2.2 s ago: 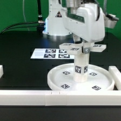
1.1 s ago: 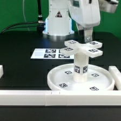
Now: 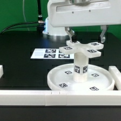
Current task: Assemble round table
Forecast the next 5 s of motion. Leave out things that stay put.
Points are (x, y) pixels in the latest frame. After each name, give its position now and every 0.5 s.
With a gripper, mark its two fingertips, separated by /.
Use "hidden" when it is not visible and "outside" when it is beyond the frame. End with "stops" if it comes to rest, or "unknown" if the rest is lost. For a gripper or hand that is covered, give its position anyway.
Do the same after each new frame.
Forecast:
gripper: (77, 42)/(99, 42) (75, 43)/(99, 41) (77, 44)/(97, 40) (79, 46)/(92, 40) (81, 48)/(86, 40) (80, 52)/(84, 43) (79, 55)/(83, 46) (80, 53)/(83, 47) (76, 53)/(87, 48) (75, 51)/(90, 50) (75, 51)/(91, 51)

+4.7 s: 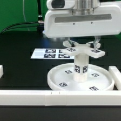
gripper: (75, 51)/(91, 50) (75, 51)/(90, 52) (78, 50)/(87, 53) (78, 48)/(86, 52) (78, 35)/(90, 38) (76, 41)/(97, 41) (74, 42)/(98, 40) (75, 44)/(97, 39) (78, 44)/(95, 39) (87, 47)/(94, 41) (89, 49)/(86, 42)

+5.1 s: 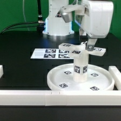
white cylindrical table leg: (81, 67) (81, 67) (81, 67) (81, 67) (81, 67) (81, 67) (80, 67) (78, 67) (79, 67) (80, 67) (81, 67)
white round tabletop: (81, 79) (81, 79) (81, 79) (81, 79) (81, 79) (81, 79) (80, 79) (78, 79) (79, 79) (80, 79) (81, 78)
gripper: (89, 49)/(84, 42) (87, 50)/(77, 43) (86, 52)/(76, 44) (86, 53)/(76, 45) (85, 52)/(76, 45) (85, 53)/(78, 45) (83, 54)/(78, 47) (81, 54)/(77, 48) (77, 53)/(80, 48) (76, 51)/(87, 48) (75, 51)/(89, 49)

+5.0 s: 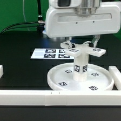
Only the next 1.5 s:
gripper: (75, 51)/(89, 49) (75, 50)/(90, 51) (76, 49)/(89, 52) (79, 49)/(86, 52)

